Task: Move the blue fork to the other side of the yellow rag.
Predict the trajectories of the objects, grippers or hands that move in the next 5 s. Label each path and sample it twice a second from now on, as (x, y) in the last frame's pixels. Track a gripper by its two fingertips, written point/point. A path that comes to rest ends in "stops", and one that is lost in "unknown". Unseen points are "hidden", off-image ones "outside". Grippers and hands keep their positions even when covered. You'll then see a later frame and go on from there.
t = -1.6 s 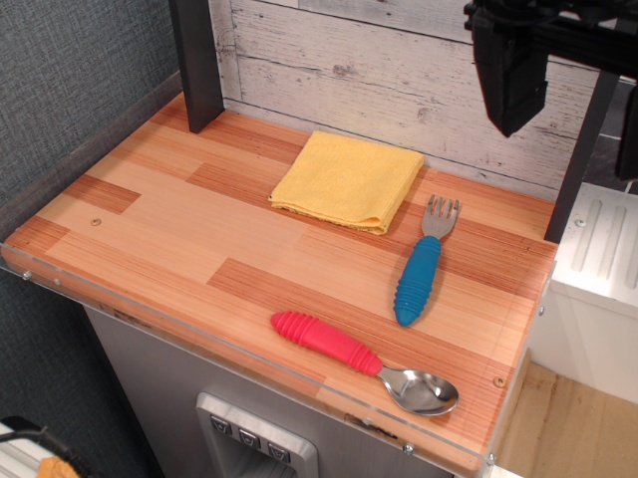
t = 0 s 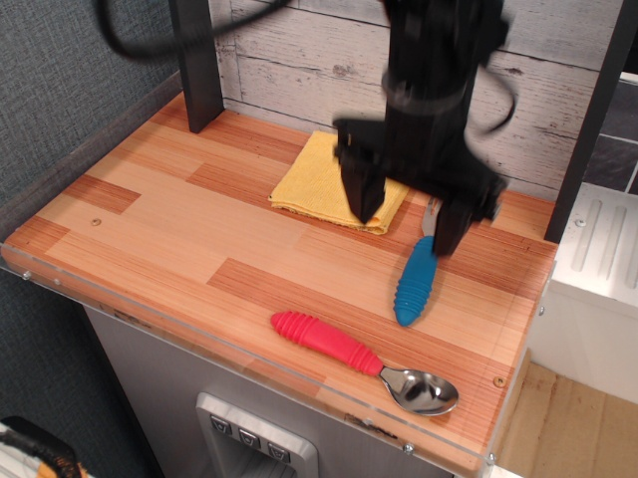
blue-handled fork: (424, 261) (424, 261) (424, 261) (424, 260) (425, 257) (377, 233) (330, 209) (279, 192) (216, 198) (187, 182) (166, 167)
black robot gripper: (364, 222)/(443, 255) (376, 243)/(447, 273) (380, 266)/(448, 294) (392, 272)/(443, 295) (403, 274)/(441, 290) (362, 253)/(399, 256) (322, 233)/(357, 222) (281, 216)/(310, 195) (238, 217)/(246, 194) (216, 194)/(217, 173) (196, 176)/(194, 156)

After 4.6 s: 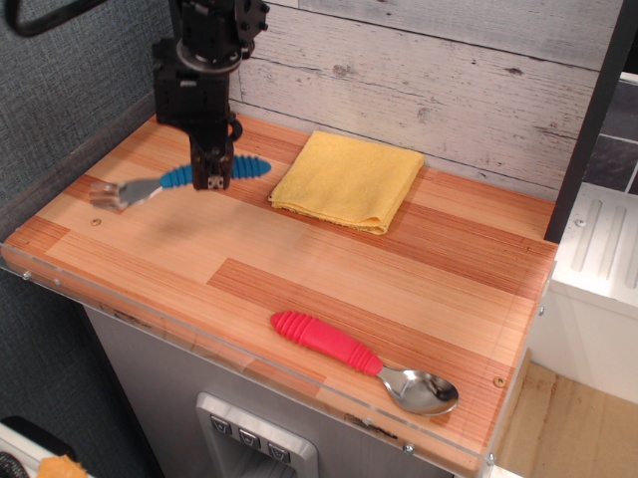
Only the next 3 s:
blue-handled fork: (181, 179) (165, 165) (167, 165) (173, 168) stops
black robot gripper: (211, 189)/(211, 169) (195, 174)/(193, 155) (197, 172)/(194, 154) (202, 176)/(195, 150) (189, 172)/(182, 138) (171, 166)/(166, 125) (161, 162)/(157, 117)

